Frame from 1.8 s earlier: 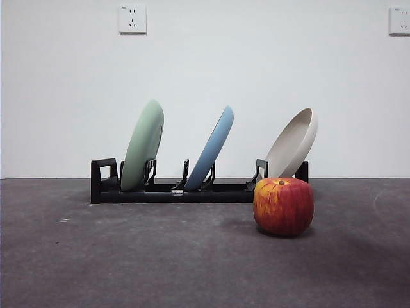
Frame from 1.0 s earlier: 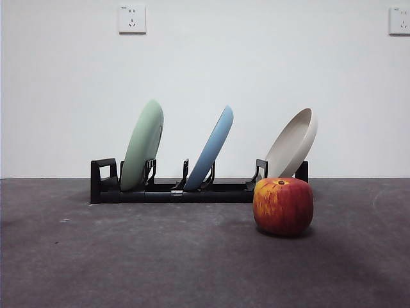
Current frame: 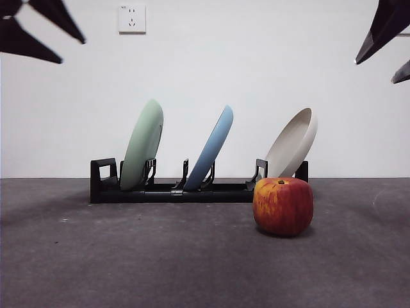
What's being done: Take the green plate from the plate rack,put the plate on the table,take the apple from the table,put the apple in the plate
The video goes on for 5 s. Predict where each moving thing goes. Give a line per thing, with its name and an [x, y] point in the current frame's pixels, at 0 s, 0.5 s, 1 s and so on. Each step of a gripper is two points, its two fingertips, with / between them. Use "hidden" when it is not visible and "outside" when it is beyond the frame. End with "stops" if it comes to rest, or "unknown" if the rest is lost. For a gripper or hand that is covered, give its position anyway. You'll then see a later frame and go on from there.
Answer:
green plate: [143, 146] [143, 146] [143, 146] [143, 101] [94, 27] [137, 147] [149, 215] [154, 226] stops
red apple: [283, 207] [283, 207] [283, 207] [283, 207] [283, 207] [283, 207] [283, 207] [283, 207] [284, 207] [289, 207] [228, 159]
left gripper: [62, 62]/[85, 42] [135, 83]/[154, 69] [146, 108]/[157, 105] [154, 63]/[163, 65] outside [181, 130]/[187, 137] [189, 215]/[193, 222] [188, 143]/[226, 150] outside outside outside
right gripper: [356, 63]/[392, 82] [355, 63]/[392, 83] [355, 63]/[391, 83] [356, 63]/[393, 83] [355, 62]/[393, 83] [356, 62]/[393, 83] [356, 62]/[393, 83] [325, 45]/[375, 81] [263, 104]/[314, 115] [263, 178]/[316, 174] [198, 160]/[253, 159]

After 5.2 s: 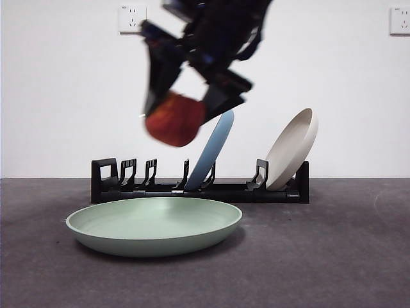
red apple: [175, 119] [161, 205] [163, 205] [161, 205] stops
right gripper: [144, 116]/[199, 123] [129, 208]/[188, 200] [131, 210]/[191, 200] [130, 173]/[192, 186] [171, 74]/[228, 90] [244, 36]/[248, 39] [313, 121]/[317, 127] [328, 135]/[331, 141] stops

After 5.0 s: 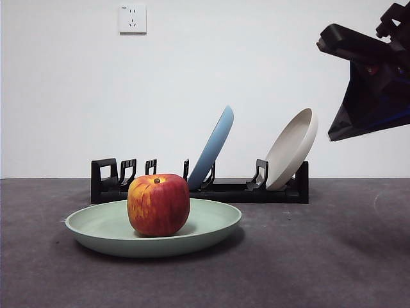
right gripper: [328, 134]/[331, 141] [347, 108]/[350, 114] outside outside outside outside outside outside outside outside outside

